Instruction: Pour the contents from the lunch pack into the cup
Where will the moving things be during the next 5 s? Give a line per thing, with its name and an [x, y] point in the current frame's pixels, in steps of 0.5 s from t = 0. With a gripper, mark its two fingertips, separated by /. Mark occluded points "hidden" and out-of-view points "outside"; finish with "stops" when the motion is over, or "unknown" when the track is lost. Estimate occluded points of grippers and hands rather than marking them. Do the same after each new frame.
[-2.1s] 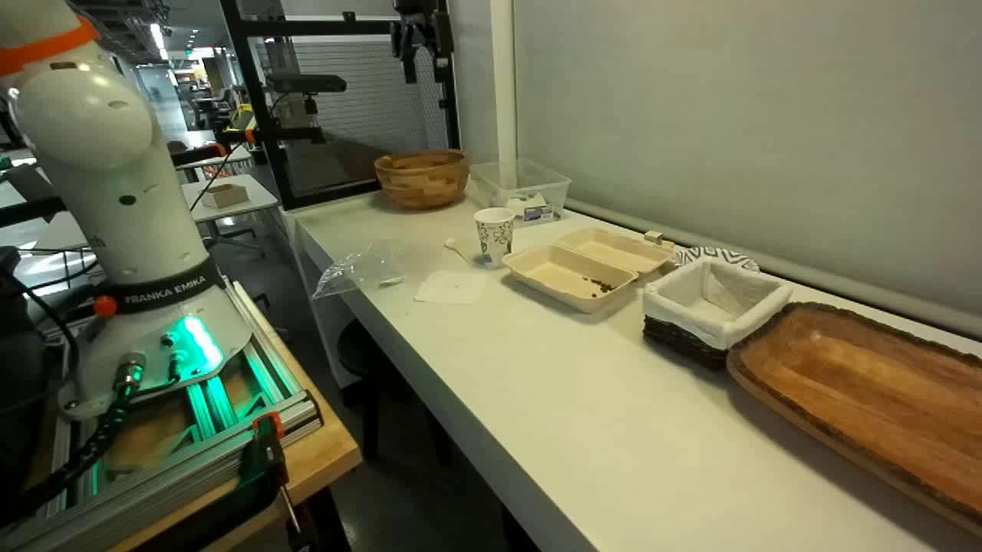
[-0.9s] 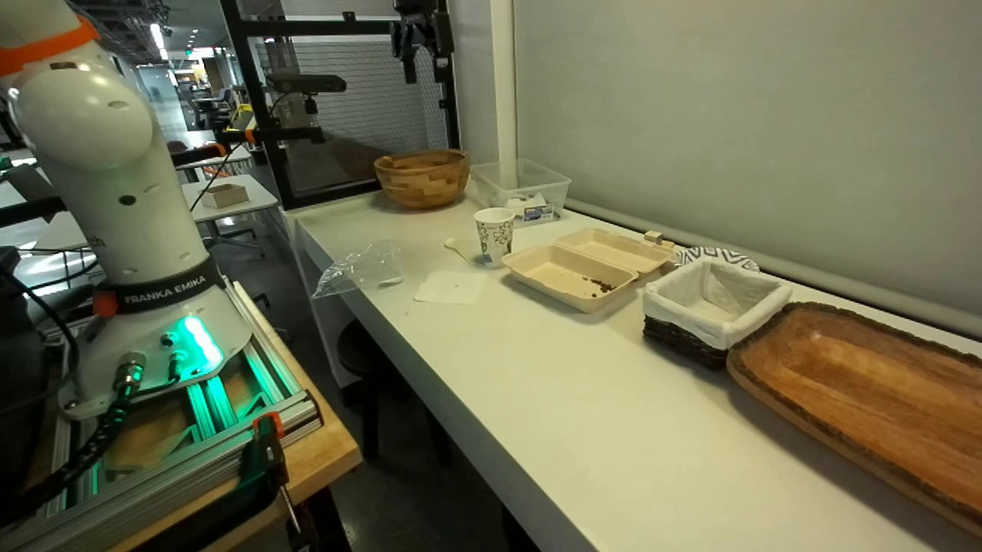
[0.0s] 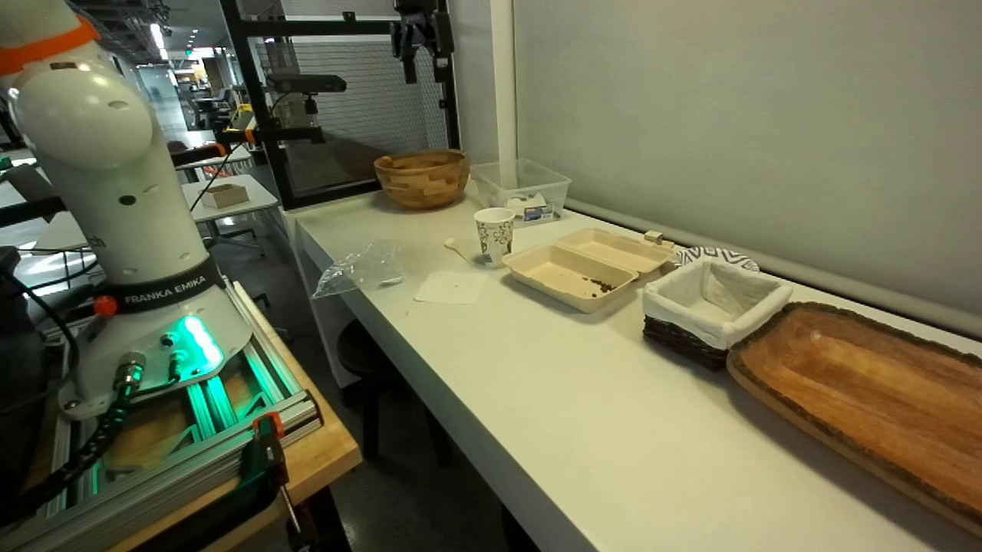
gripper: [442, 82]/[414, 83] [442, 83]/[414, 84] [478, 106]/[443, 102] [488, 140]/[452, 131] [490, 137]/[454, 128] [531, 161]/[490, 151] [584, 204]/[536, 192] [588, 205]/[541, 194] [612, 239]/[567, 225] [633, 270]/[591, 250] [643, 287]/[601, 266]

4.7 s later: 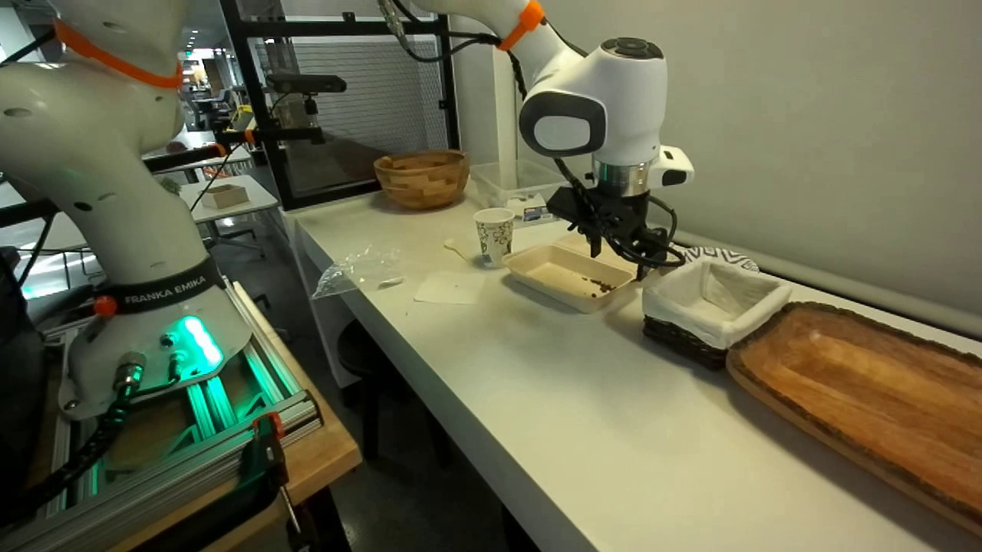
beige clamshell lunch pack: [589, 268] [589, 268] [589, 268] [590, 267] [598, 265] [602, 250] [605, 231] [607, 213] [602, 198] [595, 183] [590, 174]
small dark beans: [598, 285] [598, 285] [598, 285] [597, 284] [602, 281] [605, 263] [608, 240] [611, 216] hidden hidden hidden
gripper: [639, 278]/[596, 257] [642, 288]/[601, 267] [628, 291]/[607, 279] [623, 297]/[610, 289] [622, 292]/[621, 291] [628, 266]/[627, 265] [619, 242]/[618, 241] [638, 218]/[636, 217] [639, 185]/[638, 184] [616, 166]/[615, 166] [605, 160]/[604, 160]

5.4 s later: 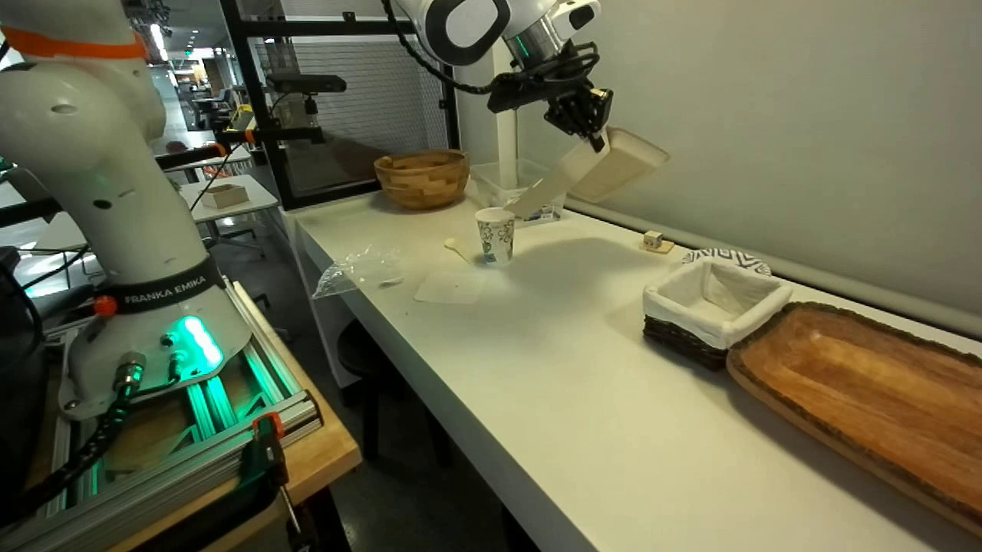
beige clamshell lunch pack: [588, 172] [585, 156] [583, 146] [578, 138] [570, 128] [564, 129] [560, 132] stops
gripper: [600, 149]/[598, 149] [593, 129]/[592, 129] [591, 117]/[590, 117] [583, 108]/[582, 108] [572, 98]/[571, 98] [561, 95]/[560, 96] [559, 97]/[558, 97] [551, 103]/[550, 103] [549, 102]/[549, 103] [552, 96]/[551, 97] [553, 92]/[552, 93]

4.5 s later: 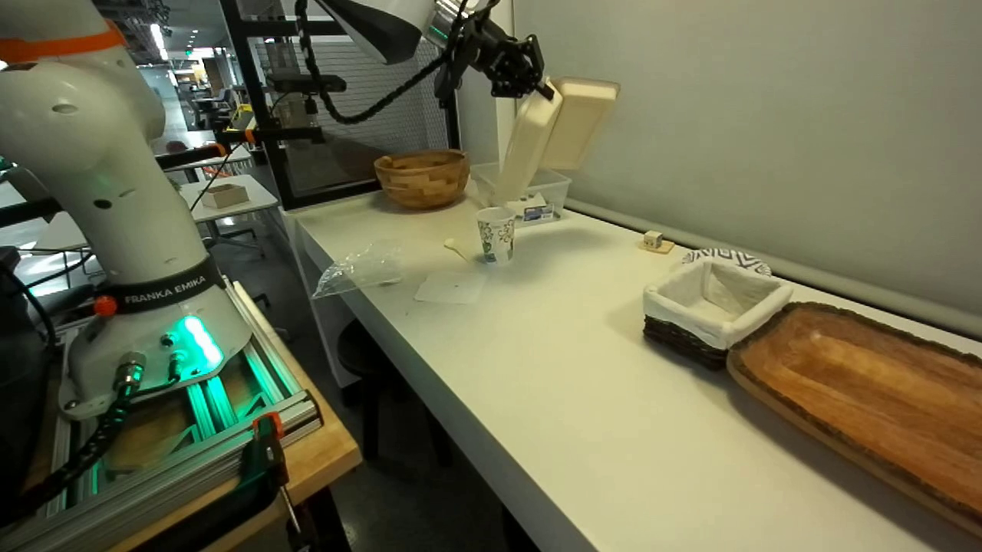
beige clamshell lunch pack: [555, 132] [555, 130] [553, 132] [549, 133] [542, 129] [539, 121] [538, 116] [536, 113] [532, 111] [529, 108] [526, 105]
gripper: [552, 96]/[551, 97] [553, 92]/[552, 93] [546, 93]/[546, 94] [540, 93]/[540, 94] [530, 88]/[530, 89] [525, 81]/[525, 82] [522, 77]/[522, 78] [520, 75]/[520, 76] [514, 73]/[513, 74] [510, 69]/[510, 70] [505, 66]/[505, 68]

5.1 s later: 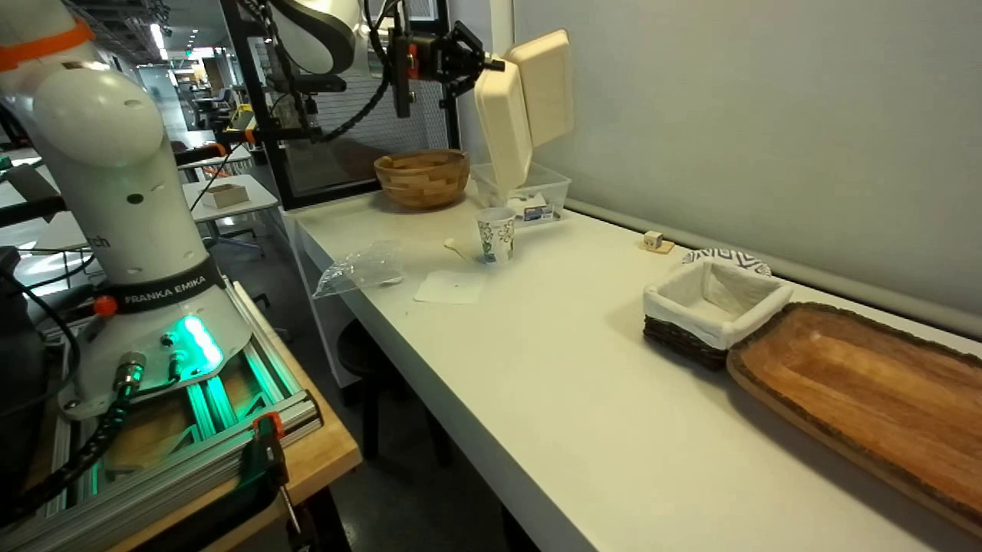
beige clamshell lunch pack: [525, 104] [518, 104] [515, 102] [512, 101] [511, 103] [516, 92] [540, 73] [555, 86] [558, 120] [557, 129] [563, 153]
gripper: [504, 66]/[503, 67] [496, 65]/[496, 66] [491, 63]/[491, 64] [487, 65]/[487, 67] [487, 65]/[487, 66] [492, 56]/[492, 57] [514, 33]/[514, 35] [541, 73]/[540, 74] [542, 109]/[541, 109] [541, 115]/[540, 115] [556, 144]/[556, 144]

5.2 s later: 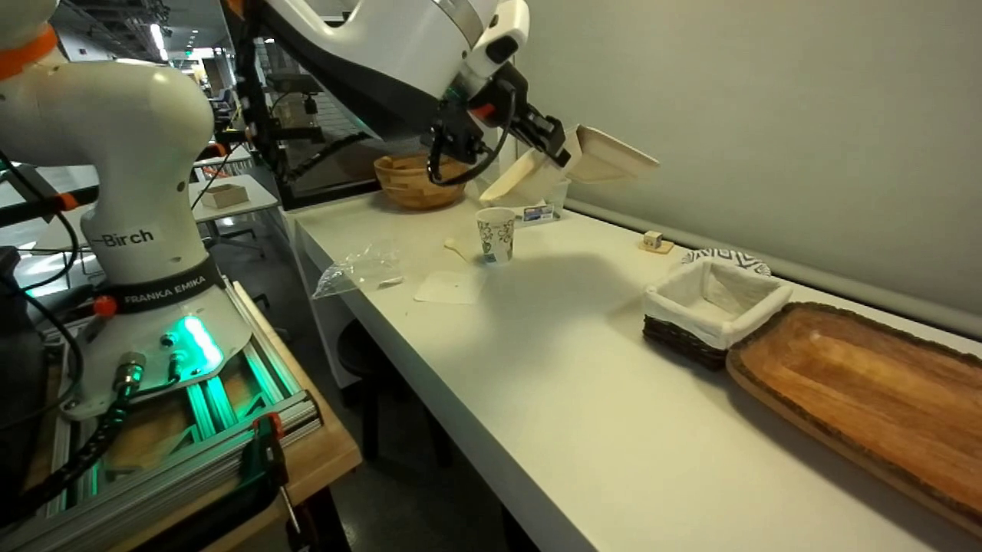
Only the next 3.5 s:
beige clamshell lunch pack: [566, 164] [569, 202] [572, 240] [573, 270] stops
gripper: [564, 162]/[563, 162] [582, 224]/[581, 223] [592, 271]/[591, 271] [573, 287]/[572, 286] [574, 295]/[558, 283] [580, 249]/[551, 238] [546, 228]/[518, 218] [546, 213]/[517, 204]

